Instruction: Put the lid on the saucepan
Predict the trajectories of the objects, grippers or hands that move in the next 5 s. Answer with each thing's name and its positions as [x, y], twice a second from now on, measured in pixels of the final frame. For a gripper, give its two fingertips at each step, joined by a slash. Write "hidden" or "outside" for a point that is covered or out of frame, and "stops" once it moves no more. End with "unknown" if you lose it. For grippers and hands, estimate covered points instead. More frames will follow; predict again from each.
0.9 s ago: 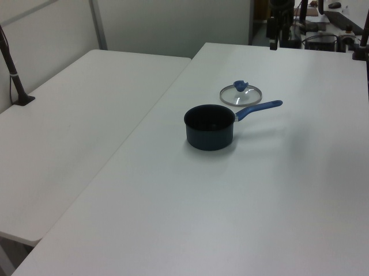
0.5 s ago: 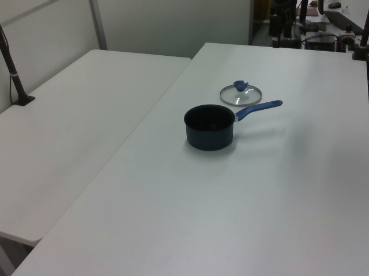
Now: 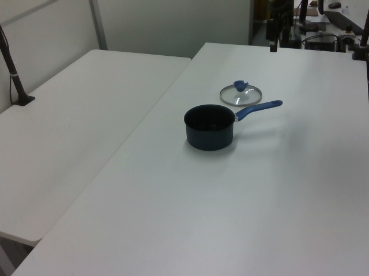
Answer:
glass lid with blue knob: [241, 94] [241, 94] [241, 94] [241, 94] [241, 94] [241, 94] [240, 94] [241, 84] [245, 66] [227, 82] [216, 104]
gripper: [284, 43]/[273, 52] [271, 49]/[257, 56] [260, 65]/[247, 73] [252, 74]/[238, 83] [251, 79]/[237, 87] [250, 82]/[237, 90] [246, 85]/[237, 90] [242, 75]/[233, 80] [252, 55]/[242, 60] [233, 72]/[223, 76] [221, 92]/[210, 98]

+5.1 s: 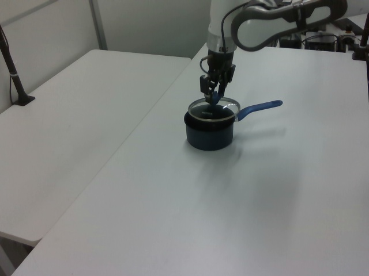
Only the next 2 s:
glass lid with blue knob: [214, 108] [210, 113] [209, 116] stops
gripper: [220, 96]/[209, 102] [214, 102]/[203, 108] [215, 106]/[203, 112] [218, 102]/[201, 113] [236, 78]/[220, 87]

